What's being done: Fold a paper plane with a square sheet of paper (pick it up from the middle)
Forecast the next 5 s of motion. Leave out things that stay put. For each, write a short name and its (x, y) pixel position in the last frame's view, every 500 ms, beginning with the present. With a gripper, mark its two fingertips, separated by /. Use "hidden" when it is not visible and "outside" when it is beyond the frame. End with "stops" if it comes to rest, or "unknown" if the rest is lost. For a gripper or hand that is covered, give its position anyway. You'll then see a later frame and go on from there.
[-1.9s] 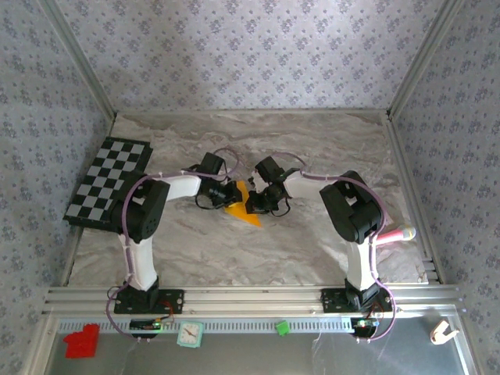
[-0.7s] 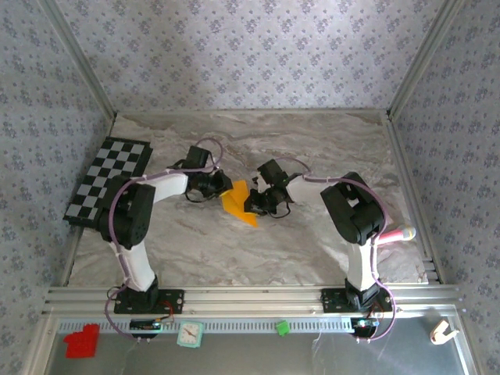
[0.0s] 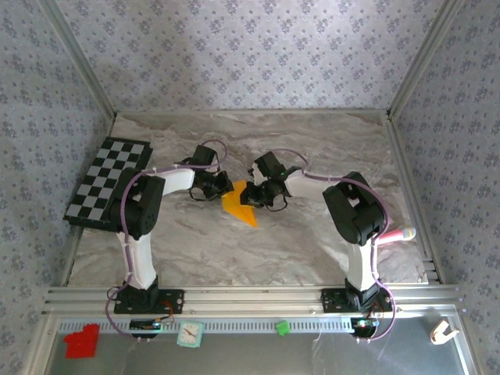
orange folded paper: (238, 202) (238, 202) (238, 202) (238, 202) (237, 202) (237, 201) (231, 186) (223, 162) (221, 156) (222, 154) (216, 167)
robot's left gripper: (231, 193)/(232, 192) (231, 193)/(232, 192) (231, 193)/(232, 193) (228, 190)/(235, 185) (211, 195)/(220, 185) (213, 196)/(221, 185) (205, 186)/(212, 174) (217, 173)/(222, 162) (225, 165)/(226, 160) (225, 161)/(226, 158) (221, 169)/(221, 168)
robot's right gripper: (242, 204)/(244, 204) (242, 210)/(244, 210) (253, 224)/(254, 224) (253, 209)/(260, 211) (243, 196)/(250, 197) (242, 198)/(246, 199) (237, 185)/(237, 185) (228, 156)/(228, 156) (227, 154)/(227, 154) (227, 152)/(228, 153) (248, 150)/(254, 155)

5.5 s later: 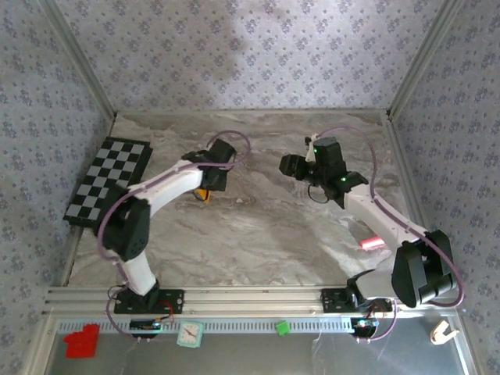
orange folded paper: (209, 180) (213, 184) (217, 188) (223, 190) (229, 192) (235, 194) (240, 195) (240, 195) (240, 196) (239, 196) (245, 194)
robot's left gripper: (211, 182)/(211, 183) (214, 192)/(215, 193) (217, 195)/(222, 197) (239, 206)/(249, 207) (232, 201)/(241, 200) (225, 198)/(233, 197) (230, 202)/(234, 201) (230, 202)/(233, 201) (230, 202)/(233, 201) (230, 203)/(233, 203) (225, 197)/(236, 195)
robot's right gripper: (283, 163)/(295, 166) (294, 178)/(307, 182) (294, 178)/(307, 183) (297, 179)/(309, 185) (296, 178)/(308, 185) (287, 184)/(299, 190) (263, 190)/(273, 195) (252, 197)/(259, 202) (247, 197)/(253, 201) (244, 197)/(247, 199) (251, 195)/(251, 195)

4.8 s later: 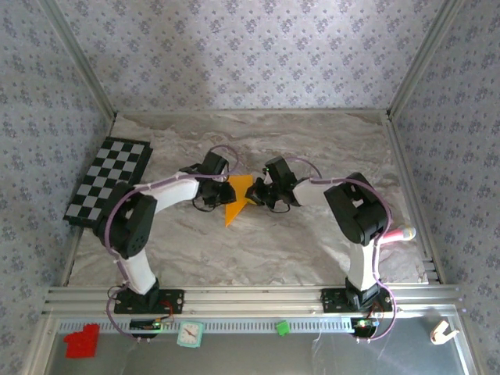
orange folded paper: (237, 196) (257, 191) (265, 192) (266, 194) (266, 196) (266, 198) (267, 199) (267, 199) (265, 199) stops
robot's left gripper: (227, 202)/(233, 200) (236, 203)/(252, 206) (251, 202)/(262, 212) (256, 201)/(264, 210) (258, 207)/(263, 212) (259, 211)/(260, 213) stops
robot's right gripper: (246, 197)/(246, 197) (262, 193)/(262, 193) (270, 195)/(270, 195) (272, 198)/(272, 198) (271, 198)/(272, 200) (271, 190)/(279, 204) (275, 185)/(287, 199) (275, 185)/(289, 195) (270, 194)/(283, 200) (263, 194)/(273, 199) (259, 199)/(267, 203)

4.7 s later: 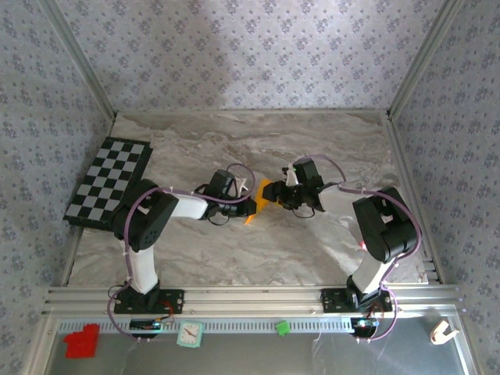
robot's right gripper: (262, 196)/(271, 200) (257, 199)/(265, 203) (254, 197)/(261, 201) (254, 196)/(261, 200) (254, 195)/(261, 198) (252, 197)/(259, 201) (252, 195)/(259, 198) (255, 195)/(261, 198) stops

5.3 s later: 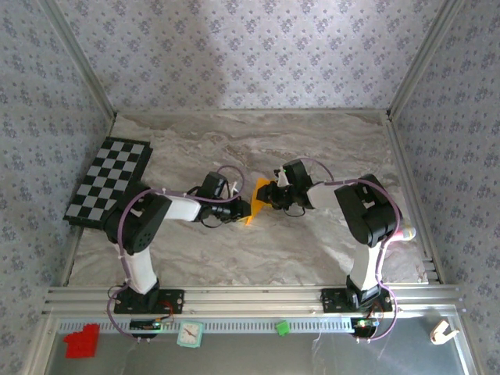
robot's left gripper: (250, 215)/(253, 214) (249, 209)/(251, 208) (258, 212)/(260, 211) (257, 216)/(258, 216) (257, 217)/(257, 216) (254, 219)/(255, 219) (245, 222)/(246, 222) (253, 212)/(253, 212) (253, 216)/(253, 216) stops

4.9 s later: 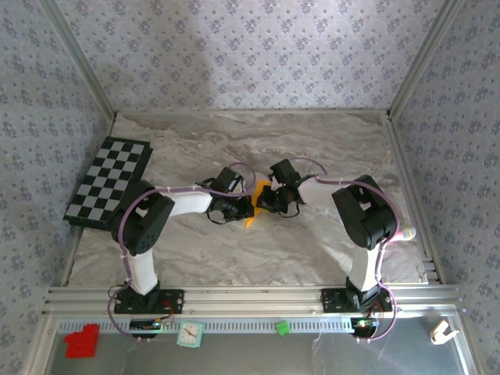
robot's right gripper: (258, 207)/(260, 207) (259, 207)/(259, 207) (260, 206)/(261, 206) (262, 192)/(264, 193) (266, 194)/(269, 195) (267, 195)/(270, 196) (266, 196)/(268, 196) (276, 188)/(278, 189) (282, 178)/(285, 178) (264, 200)/(265, 200) (263, 199)/(263, 200)

